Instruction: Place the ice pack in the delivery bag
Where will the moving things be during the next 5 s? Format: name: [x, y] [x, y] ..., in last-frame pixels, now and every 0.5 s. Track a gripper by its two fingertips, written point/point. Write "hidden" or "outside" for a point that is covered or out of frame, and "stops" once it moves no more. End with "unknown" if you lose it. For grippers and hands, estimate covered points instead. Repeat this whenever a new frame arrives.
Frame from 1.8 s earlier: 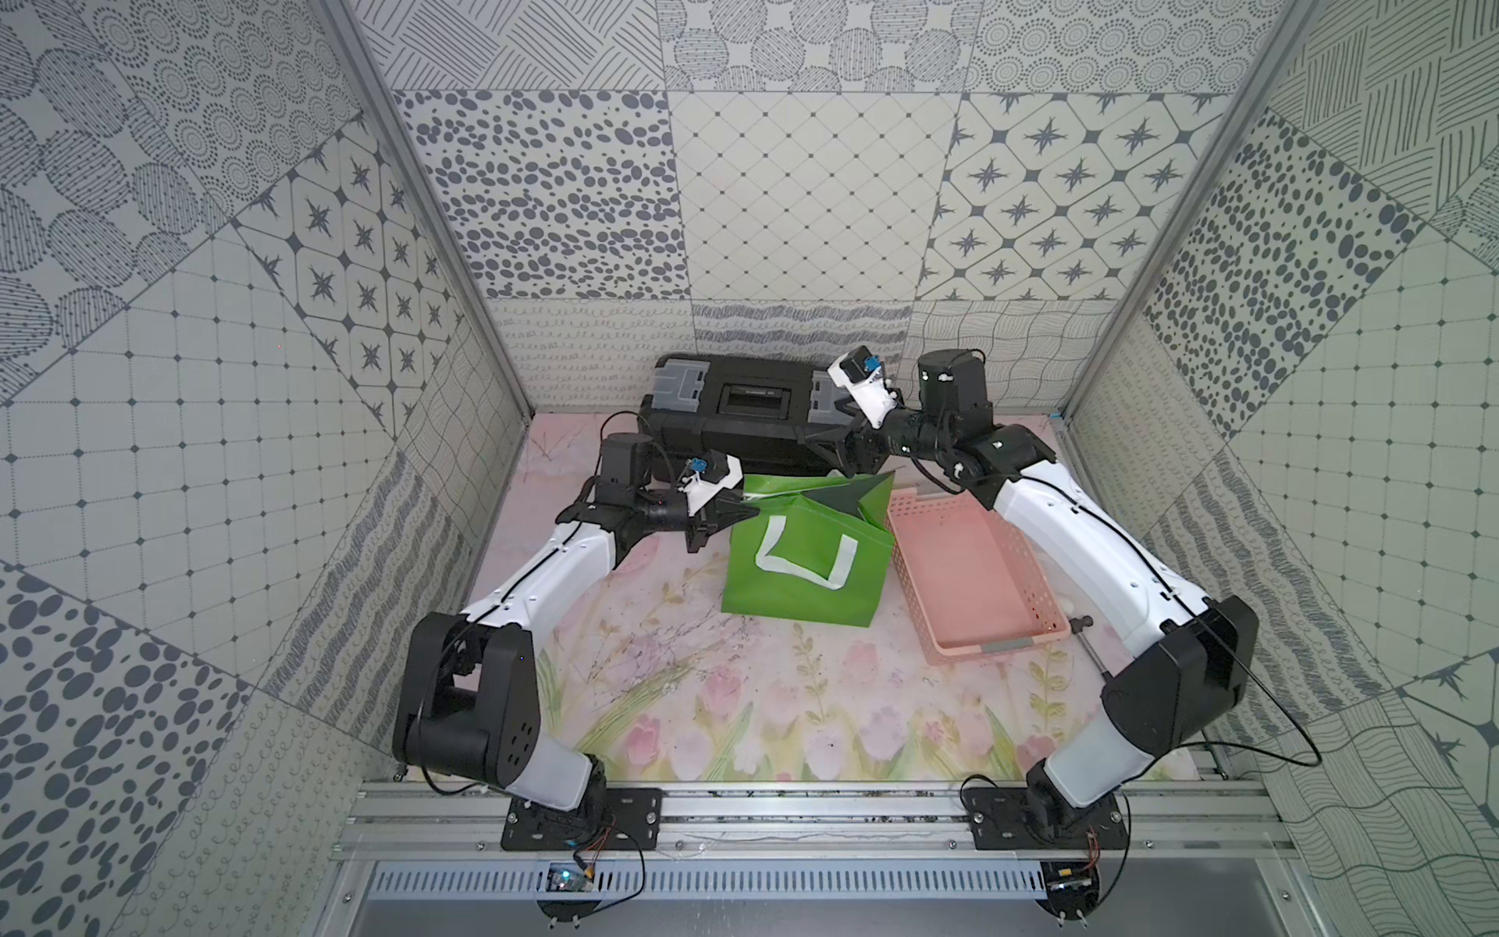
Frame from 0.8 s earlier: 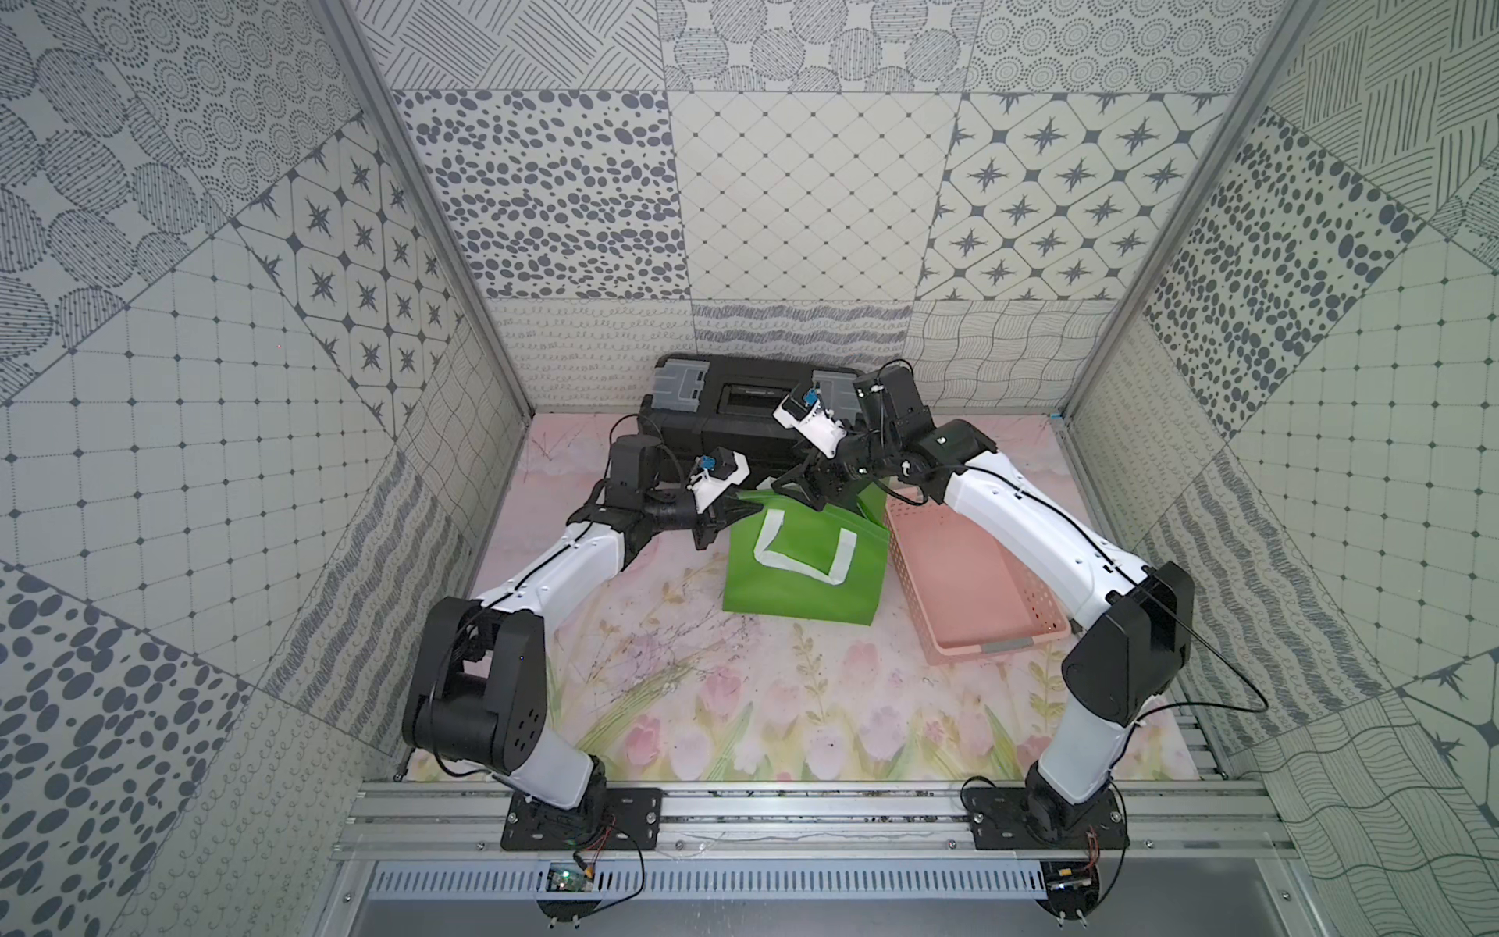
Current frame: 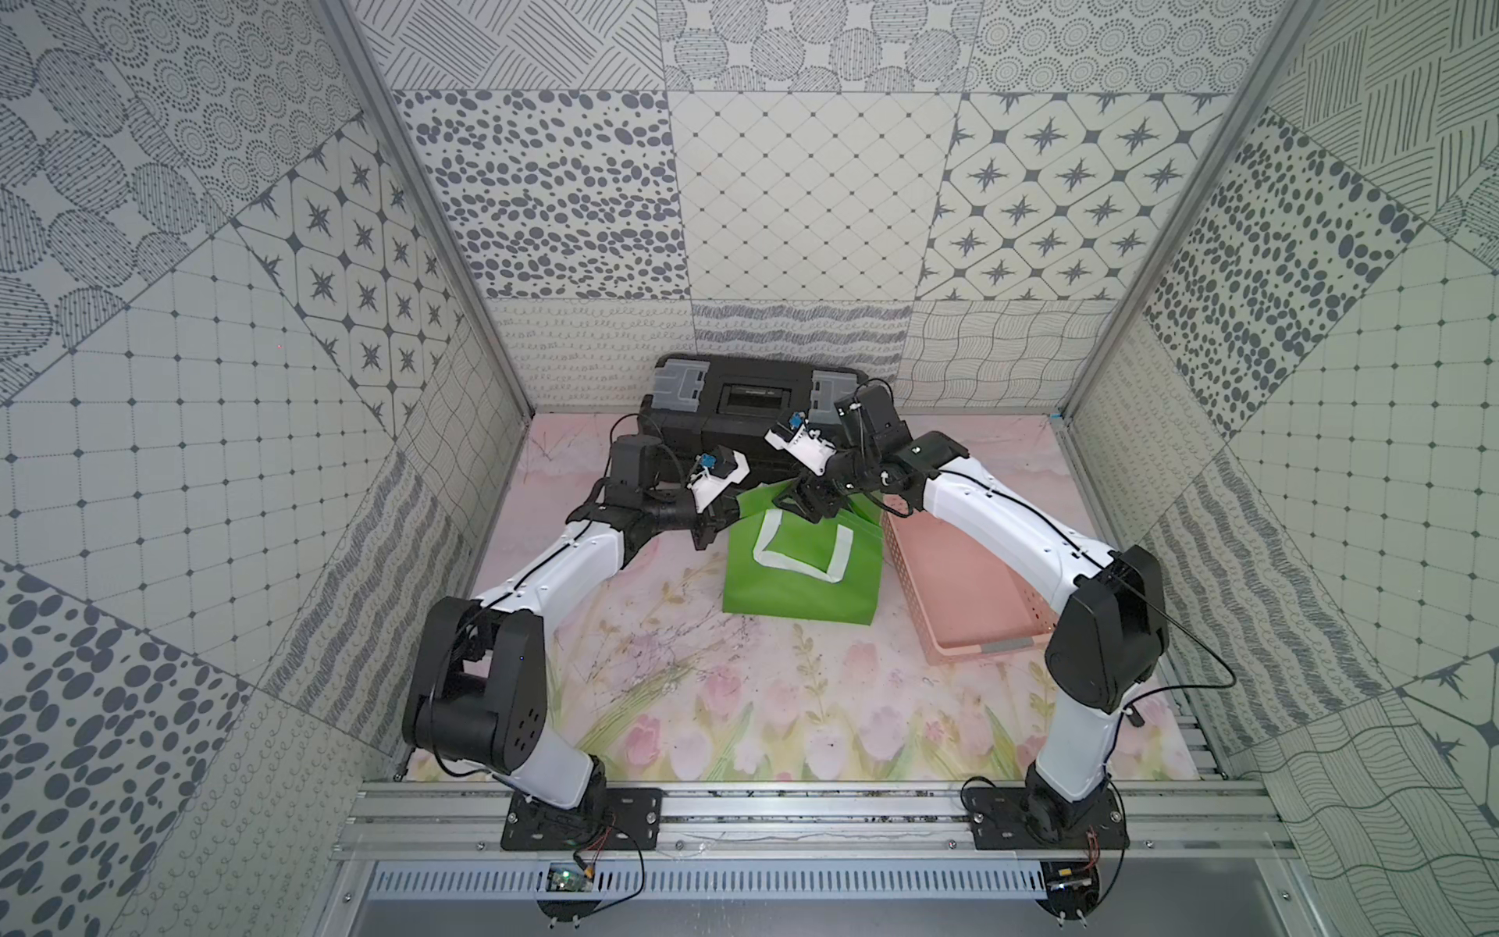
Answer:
robot's left gripper: [756, 503]/[757, 505] [716, 481]/[730, 517] [752, 463]/[765, 494] [767, 486]/[767, 487] [766, 492]/[767, 492] [765, 498]/[765, 499] [764, 503]/[764, 504] [747, 511]/[747, 512] [740, 521]/[741, 528] [742, 473]/[757, 516] [796, 437]/[813, 470]
robot's right gripper: [777, 501]/[797, 471] [778, 496]/[799, 466] [778, 496]/[798, 465] [793, 499]/[822, 456] [867, 560]/[892, 513] [872, 538]/[896, 501] [857, 518]/[867, 486] [857, 523]/[858, 521] [852, 527]/[852, 525] [860, 516]/[861, 514] [860, 517]/[861, 515]

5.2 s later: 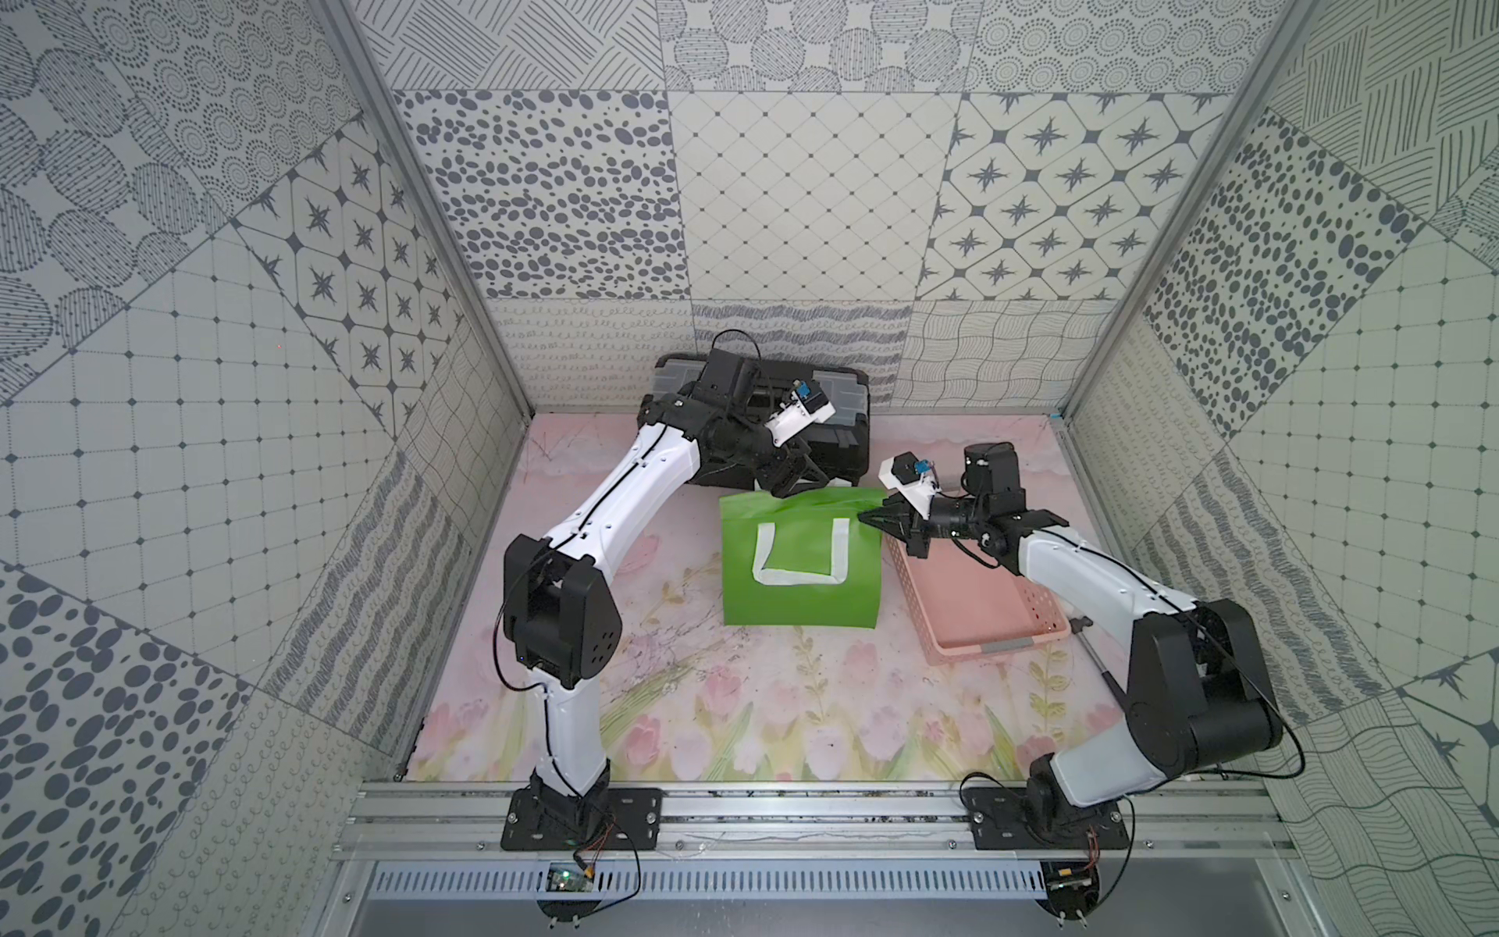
green delivery bag: [801, 555] [803, 558] [803, 558] [803, 558] [804, 558] [807, 558] [808, 556] [808, 552] [789, 543] [741, 525] [689, 515]
robot's left gripper: [809, 450]/[825, 481] [818, 476]/[832, 507] [818, 484]/[828, 511] [818, 482]/[828, 509] [818, 477]/[829, 508] [777, 459]/[795, 501] [769, 500]/[776, 515] [764, 512]/[764, 512] [750, 511]/[750, 512] [710, 495]/[711, 496] [649, 488]/[651, 490]
robot's right gripper: [860, 516]/[861, 514] [861, 517]/[862, 515] [860, 519]/[863, 510] [870, 535]/[882, 494] [851, 519]/[855, 494] [856, 511]/[856, 509] [858, 508]/[859, 506] [863, 511]/[864, 509] [884, 503]/[888, 488] [922, 473]/[960, 433] [944, 471]/[996, 438]

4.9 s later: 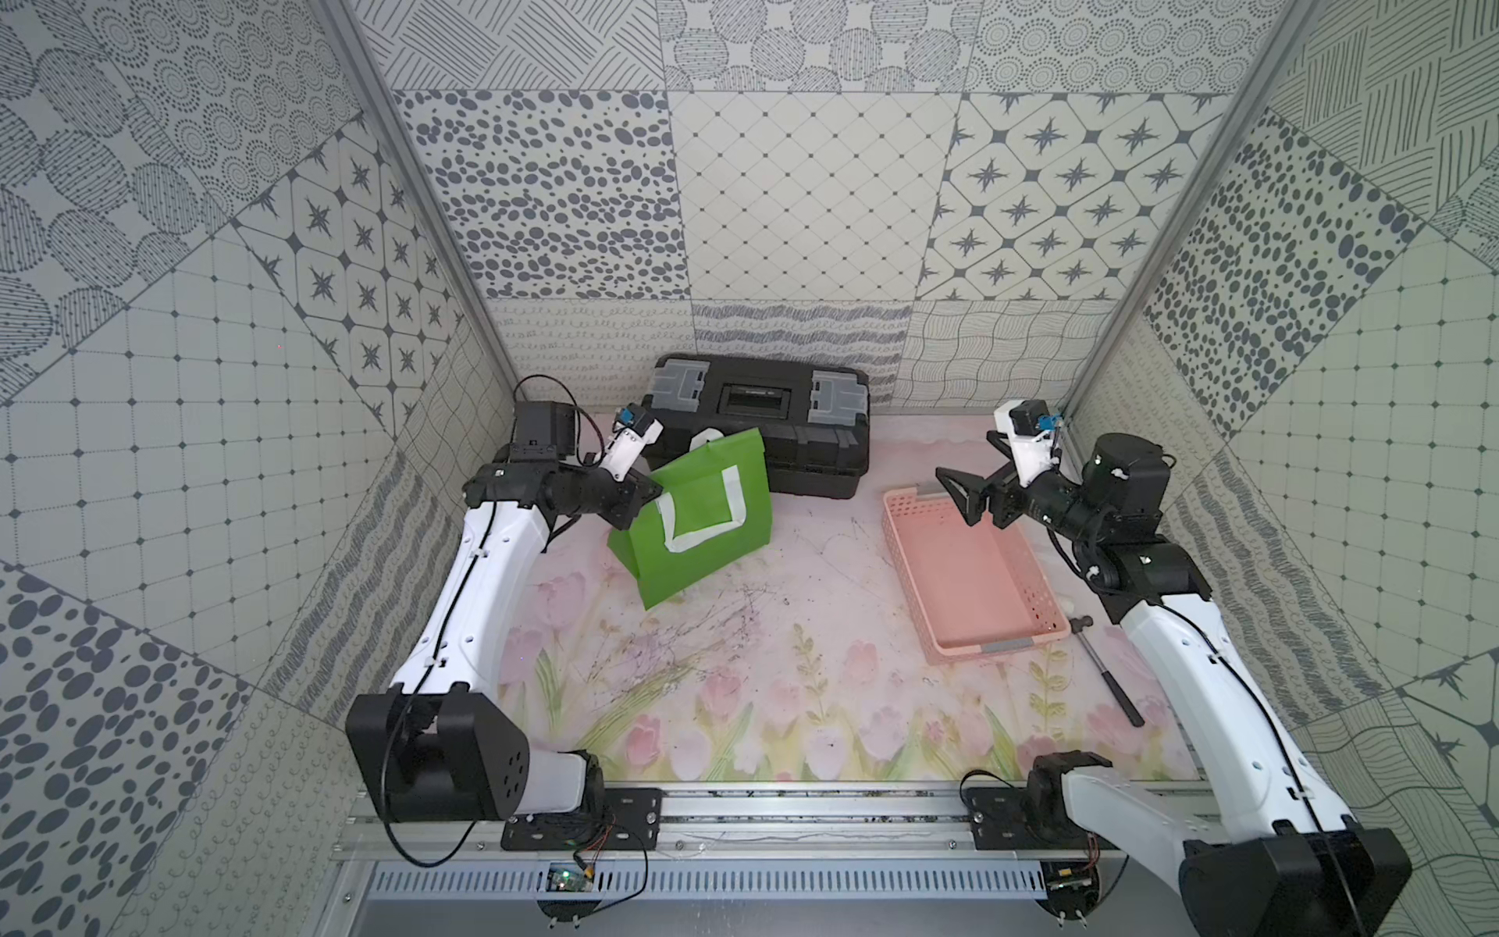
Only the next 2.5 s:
robot's left gripper: [658, 485]/[659, 485] [609, 462]/[658, 489] [559, 562]/[623, 563] [561, 615]/[618, 598] [586, 581]/[637, 568] [613, 561]/[662, 558]
robot's right gripper: [939, 470]/[988, 436] [969, 473]/[1030, 449] [999, 524]/[1067, 526] [972, 553]/[1031, 558] [950, 540]/[1004, 539] [954, 532]/[1008, 533]

